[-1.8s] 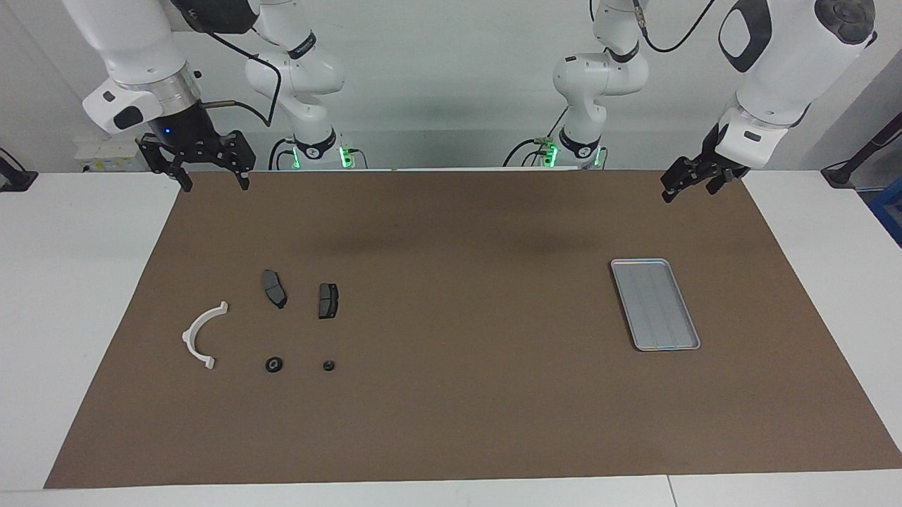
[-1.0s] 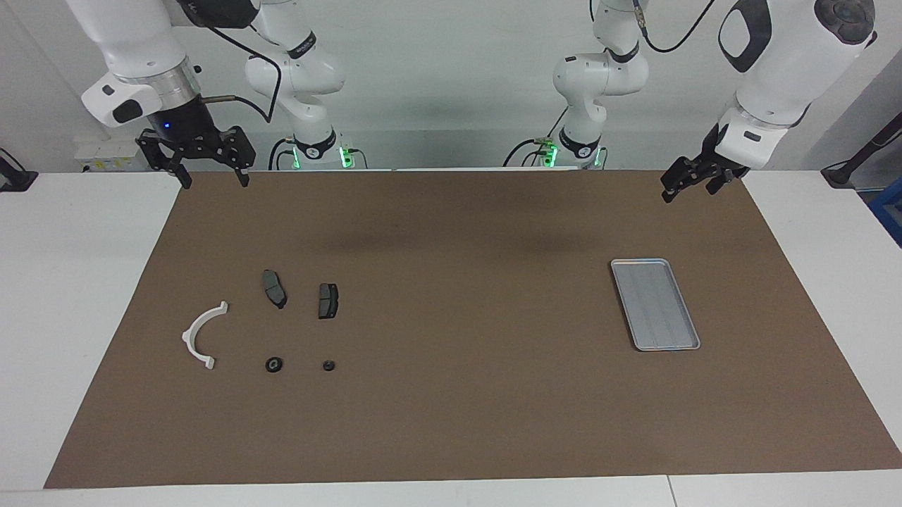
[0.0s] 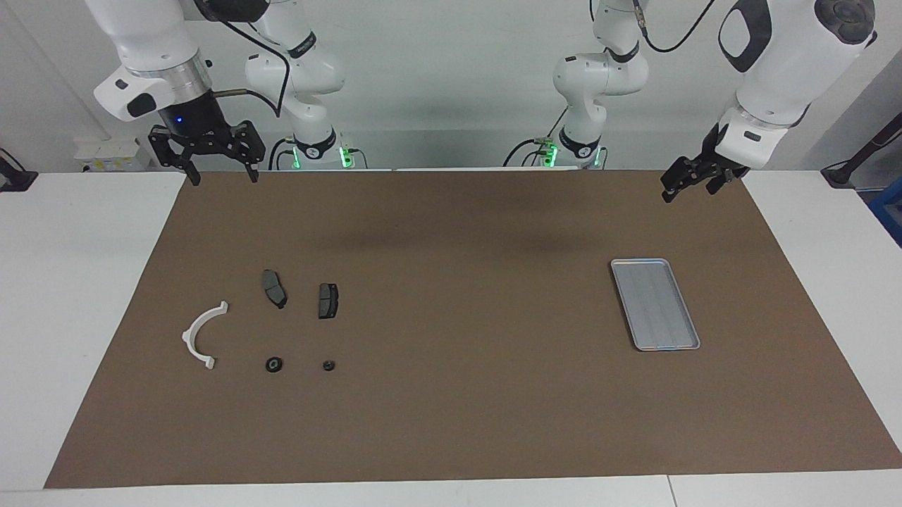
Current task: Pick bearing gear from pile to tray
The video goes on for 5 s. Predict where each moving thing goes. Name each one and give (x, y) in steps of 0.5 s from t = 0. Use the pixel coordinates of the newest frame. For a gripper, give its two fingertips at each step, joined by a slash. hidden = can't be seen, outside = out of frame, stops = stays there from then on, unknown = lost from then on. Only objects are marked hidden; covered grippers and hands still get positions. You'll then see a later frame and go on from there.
robot's left gripper: (670, 198)/(711, 190) (670, 198)/(711, 190) (669, 198)/(710, 190) (668, 198)/(709, 190) (666, 198)/(707, 190) (665, 197)/(706, 190) (663, 196)/(704, 188) (659, 198)/(697, 185) (660, 195)/(698, 182) (660, 199)/(692, 183) (628, 212)/(661, 198)
robot's right gripper: (199, 181)/(253, 179) (205, 185)/(258, 182) (248, 236)/(296, 235) (280, 292)/(323, 294) (294, 331)/(334, 334) (300, 348)/(336, 353) (300, 358)/(339, 364) (302, 358)/(336, 364) (304, 360)/(336, 366) (313, 364)/(329, 367) (316, 365)/(326, 367)

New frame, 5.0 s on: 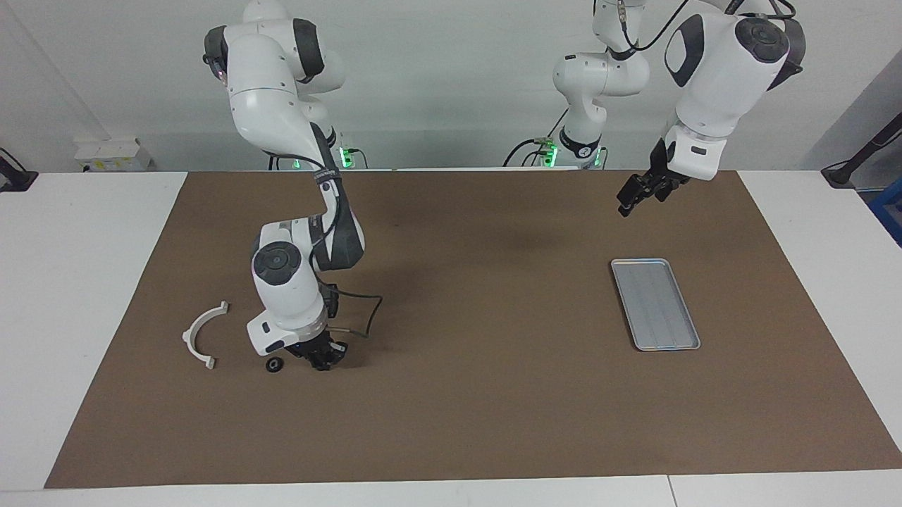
small black bearing gear: (326, 366) (329, 324) (423, 275) (482, 260) (494, 274) (491, 282) stops
robot's left gripper: (627, 213)/(660, 198) (624, 215)/(656, 200) (600, 231)/(632, 216) (599, 240)/(634, 229) (612, 244)/(648, 237) (611, 245)/(648, 238) (611, 245)/(648, 238) (556, 262)/(590, 251) (482, 294)/(514, 279) (480, 298)/(505, 285) (478, 295)/(500, 284)
robot's right gripper: (316, 365)/(326, 367) (322, 316)/(333, 319) (432, 250)/(442, 255) (478, 258)/(487, 263) (490, 280)/(497, 285) (487, 286)/(495, 290) (467, 282)/(487, 297) (350, 303)/(391, 316) (265, 332)/(310, 336) (250, 340)/(291, 346) (251, 354)/(291, 360)

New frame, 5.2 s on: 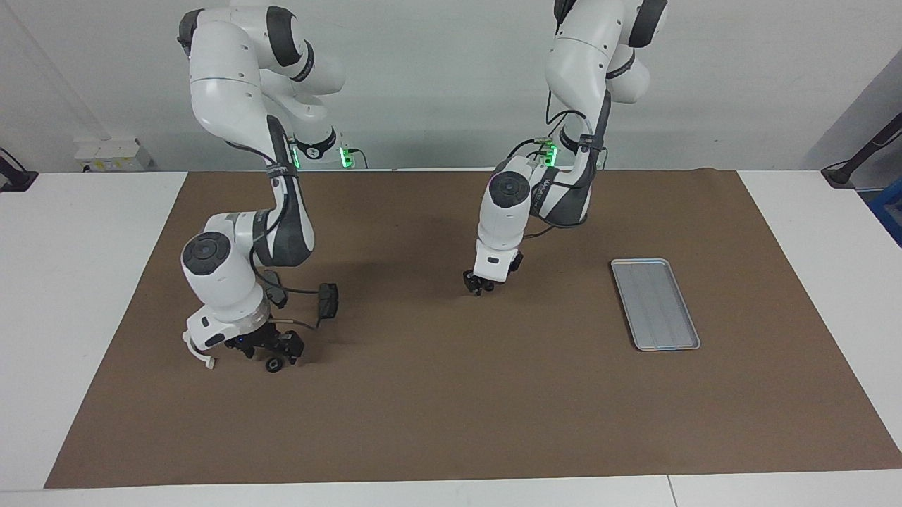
small black bearing gear: (489, 286) (488, 287) (576, 276) (637, 278) (648, 280) stops
large black bearing gear: (273, 363) (273, 363) (273, 363) (273, 363) (294, 338) (349, 269) (454, 248) (495, 274) (495, 286) stops
robot's left gripper: (479, 294)/(497, 285) (491, 291)/(499, 287) (585, 275)/(594, 273) (640, 283)/(649, 282) (643, 283)/(652, 282) (643, 282)/(651, 281) (643, 283)/(652, 282) (643, 283)/(652, 282) (638, 279)/(670, 276) (619, 283)/(650, 276) (530, 286)/(558, 273)
robot's right gripper: (252, 358)/(291, 363) (256, 363)/(294, 368) (262, 367)/(285, 371) (265, 369)/(280, 371) (262, 351)/(278, 353) (337, 268)/(354, 273) (456, 248)/(469, 255) (490, 277)/(501, 284) (489, 287)/(500, 295) (467, 292)/(496, 313) (414, 312)/(446, 333)

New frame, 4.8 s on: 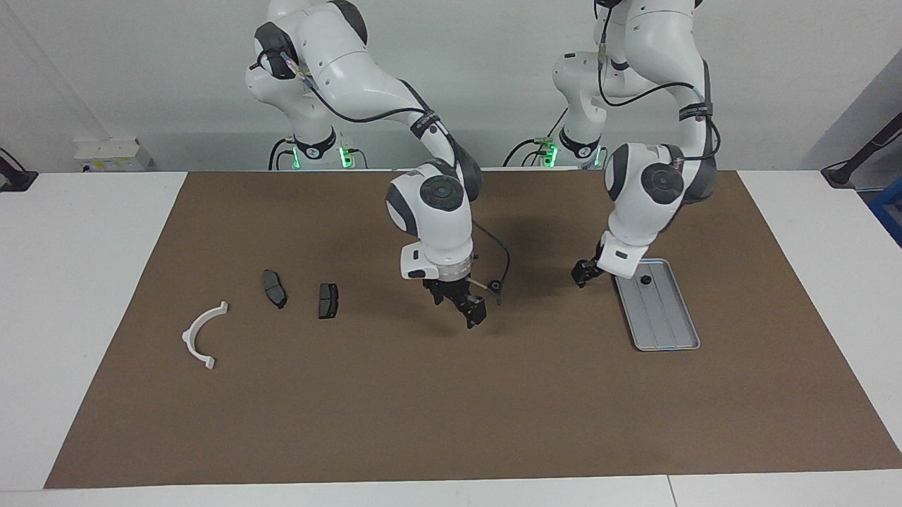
large black bearing gear: (495, 286) (495, 286) (495, 286) (495, 286) (512, 291) (574, 302) (660, 307) stops
robot's left gripper: (581, 286)/(611, 276) (499, 288)/(526, 275) (489, 294)/(515, 281) (491, 295)/(511, 285) (495, 293)/(506, 287) (574, 309)/(585, 303) (660, 314)/(671, 309) (656, 323)/(668, 318) (662, 323)/(674, 319) (662, 311)/(692, 300) (699, 217)/(734, 204)
robot's right gripper: (440, 305)/(470, 327) (388, 316)/(423, 334) (310, 319)/(351, 329) (240, 271)/(289, 269) (205, 196)/(259, 192) (204, 168)/(255, 165) (205, 171)/(256, 168) (202, 173)/(253, 170) (192, 177)/(245, 176) stops

